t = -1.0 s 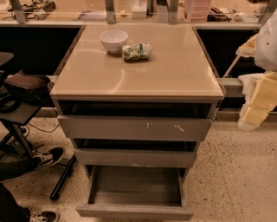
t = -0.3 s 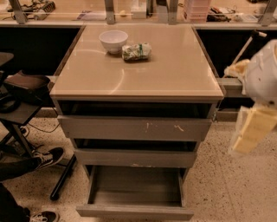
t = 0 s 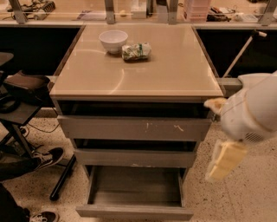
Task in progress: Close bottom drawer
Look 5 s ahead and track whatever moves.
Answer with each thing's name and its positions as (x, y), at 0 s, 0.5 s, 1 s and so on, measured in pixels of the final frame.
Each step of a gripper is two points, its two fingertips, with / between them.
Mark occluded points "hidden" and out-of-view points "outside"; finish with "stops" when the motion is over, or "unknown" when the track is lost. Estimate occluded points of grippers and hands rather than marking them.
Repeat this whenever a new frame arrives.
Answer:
white robot gripper with tan fingers: (205, 104)/(210, 180) (188, 148)/(188, 211) (184, 191)/(182, 220) (185, 195)/(181, 220) (191, 195)/(184, 220) (202, 199)/(192, 220) (197, 210)/(188, 220) outside outside outside (171, 215)/(164, 220)

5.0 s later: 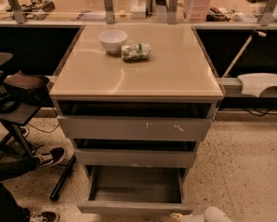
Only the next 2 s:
gray drawer: (135, 189) (136, 182) (136, 175) (137, 169) (137, 166)
white robot gripper with tan fingers: (171, 215)/(164, 220) (167, 206)/(160, 220) (162, 196)/(156, 220) (153, 188)/(148, 219) (145, 181)/(140, 212)

